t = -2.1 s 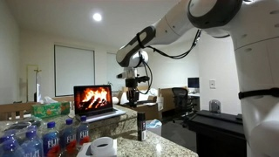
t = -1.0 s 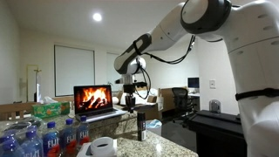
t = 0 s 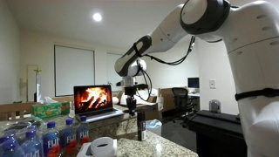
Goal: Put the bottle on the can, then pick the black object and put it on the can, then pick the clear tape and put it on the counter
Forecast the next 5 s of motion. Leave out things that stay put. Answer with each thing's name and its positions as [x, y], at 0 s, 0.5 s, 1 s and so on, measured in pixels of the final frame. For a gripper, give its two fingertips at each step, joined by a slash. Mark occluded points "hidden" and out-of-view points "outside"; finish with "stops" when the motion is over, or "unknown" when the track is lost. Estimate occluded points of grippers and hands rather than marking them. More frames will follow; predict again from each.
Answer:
gripper: [131, 114]/[133, 116] [132, 115]/[134, 116] [133, 114]/[135, 116] [133, 115]/[134, 116] [133, 115]/[134, 116] [132, 114]/[134, 116] [132, 113]/[135, 115] [132, 105]/[135, 108] [124, 100]/[129, 102] [104, 109]/[111, 112] [93, 128]/[103, 130]

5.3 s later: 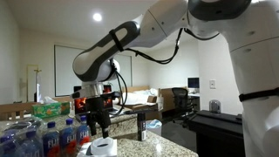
clear tape roll: [102, 146] [102, 146] [102, 146] [101, 146] [100, 146] [100, 146] [112, 144] [132, 138] [144, 132] [153, 133] [154, 143]
gripper: [95, 135]/[105, 137] [100, 146]/[111, 150] [95, 144]/[98, 155] [95, 143]/[92, 155] [96, 149]/[94, 155] [96, 153]/[95, 155] [108, 154]/[107, 155] [128, 143]/[127, 144] [142, 134]/[141, 135] [152, 138]/[151, 139] [152, 139]/[151, 142]

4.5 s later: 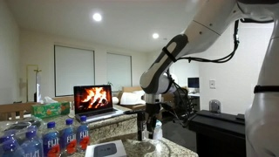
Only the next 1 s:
clear tape roll: [153, 133] [154, 143] [154, 146]

